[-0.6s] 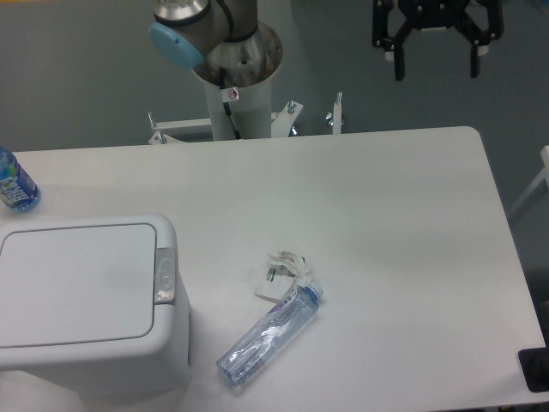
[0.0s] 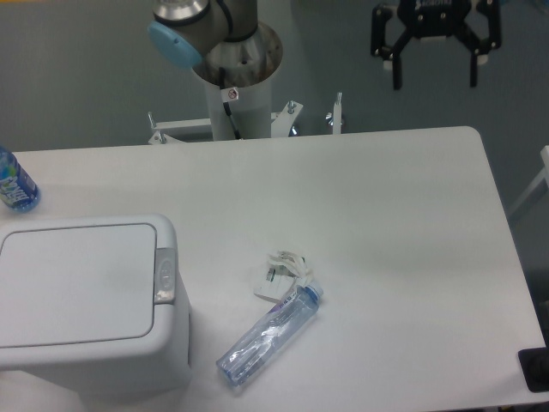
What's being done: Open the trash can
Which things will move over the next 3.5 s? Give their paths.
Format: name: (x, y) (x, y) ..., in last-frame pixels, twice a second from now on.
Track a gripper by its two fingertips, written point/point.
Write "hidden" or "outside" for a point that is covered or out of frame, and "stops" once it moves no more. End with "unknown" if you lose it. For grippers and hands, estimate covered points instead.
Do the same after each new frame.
gripper: (477, 80)/(405, 84) (432, 155)/(361, 160) (335, 235)/(267, 236) (272, 276)/(202, 277) (247, 279)/(178, 278) (240, 282)/(172, 281) (234, 283)/(167, 281) (236, 291)/(169, 289)

